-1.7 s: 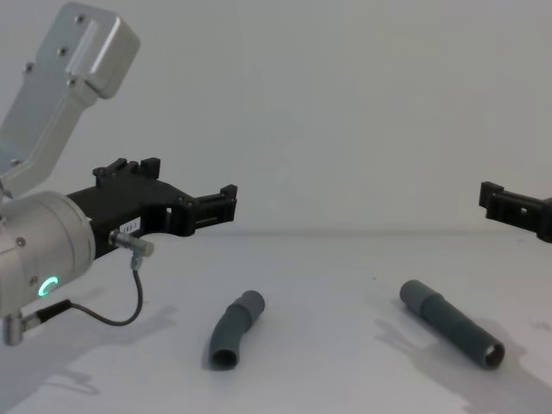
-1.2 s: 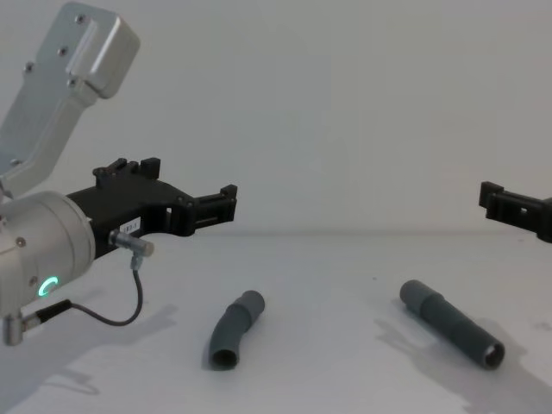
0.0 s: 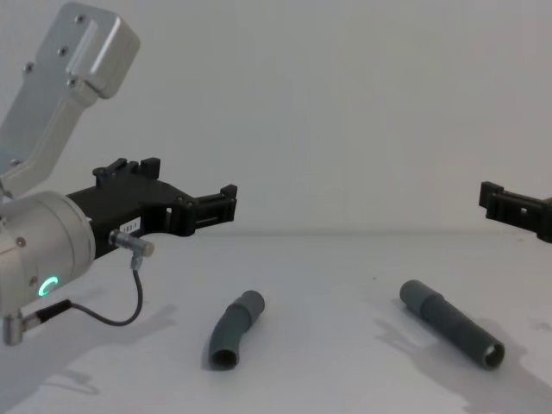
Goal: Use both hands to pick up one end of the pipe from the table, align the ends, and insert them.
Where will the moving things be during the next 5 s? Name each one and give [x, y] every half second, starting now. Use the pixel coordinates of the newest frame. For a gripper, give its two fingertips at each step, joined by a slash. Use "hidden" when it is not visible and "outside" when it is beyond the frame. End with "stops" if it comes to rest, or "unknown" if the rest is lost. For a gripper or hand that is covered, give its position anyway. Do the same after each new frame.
robot's left gripper: [158, 164]/[230, 193] [158, 164]/[230, 193] [165, 172]/[238, 199] [225, 197]/[303, 216] [253, 223]/[336, 241] [245, 245]/[328, 265] [237, 274]/[316, 292] [223, 285]/[299, 302] [208, 287]/[283, 304] [211, 296]/[285, 310] [215, 270]/[288, 282]

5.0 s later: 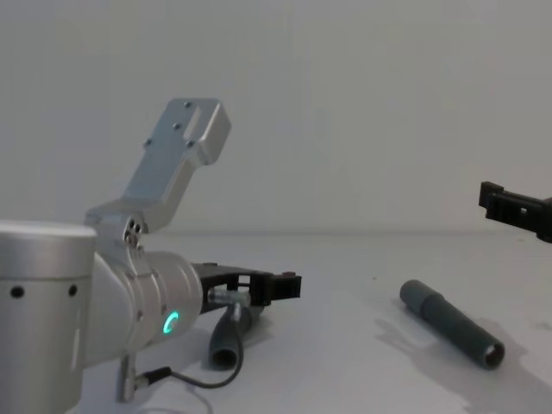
gray hose with white connector: [236, 326] [236, 326] [236, 326] [237, 326] [240, 327] [241, 328] [236, 307] [226, 272] [220, 246] [227, 230] [237, 228]
robot's left gripper: [215, 270]/[288, 281] [220, 282]/[293, 293] [221, 292]/[293, 304] [230, 301]/[300, 314] [242, 310]/[281, 317] [245, 314]/[271, 319] [247, 296]/[272, 301] [232, 255]/[254, 260] [235, 224]/[254, 230] [249, 210]/[263, 219] [265, 211]/[274, 222]

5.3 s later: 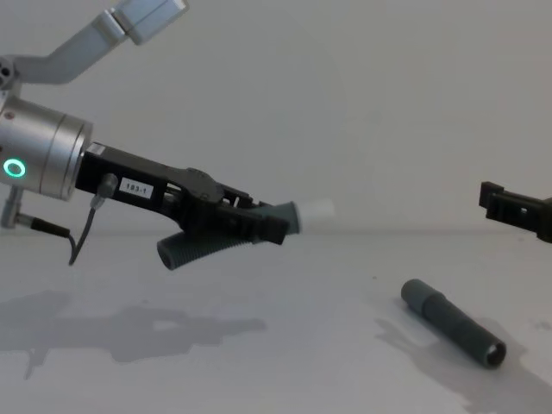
gray hose with white connector: [245, 230] [255, 243] [258, 248] stops
straight gray hose: [451, 323] [451, 323] [451, 323] [451, 323] [451, 323] [454, 323] [457, 322] [454, 309] [446, 270] [441, 231] [443, 203]
robot's left gripper: [279, 220]/[285, 232] [291, 234]/[295, 247] [294, 238]/[298, 251] stops
robot's right gripper: [483, 190]/outside [470, 212]/[547, 197] [441, 269]/[513, 248] [426, 310]/[493, 286] [420, 315]/[482, 292] [430, 317]/[465, 306] [438, 321]/[457, 316] [434, 309]/[452, 303] [424, 266]/[441, 258] [416, 225]/[430, 213] [421, 202]/[430, 185]

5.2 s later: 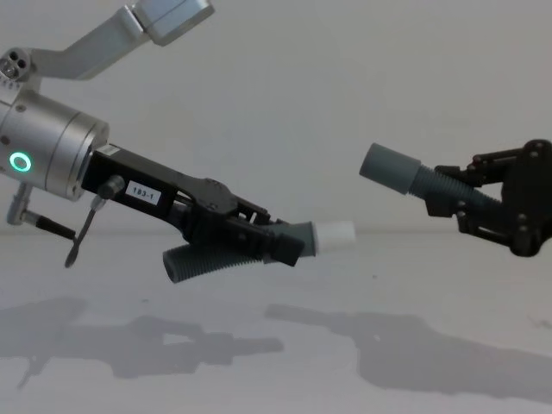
straight gray hose: [444, 191] [469, 192] [486, 210] [498, 224] [485, 225] [471, 234] [455, 238] [446, 241] [441, 240] [439, 238] [437, 236]
robot's right gripper: [426, 198]/[433, 178] [456, 203]/[456, 177] [485, 231]/[479, 199] [480, 240]/[474, 207] [471, 239]/[467, 208] [459, 249]/[455, 219] [443, 252]/[440, 223] [436, 254]/[434, 226] [428, 251]/[426, 223] [420, 248]/[418, 221] [425, 250]/[422, 222]

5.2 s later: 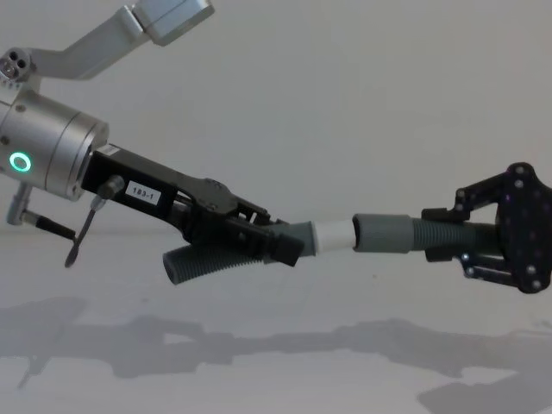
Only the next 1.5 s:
straight gray hose: [436, 235] [427, 234] [421, 232] [420, 231]
robot's right gripper: [424, 249]/[422, 221] [417, 248]/[415, 220] [412, 247]/[409, 219] [411, 245]/[409, 217]

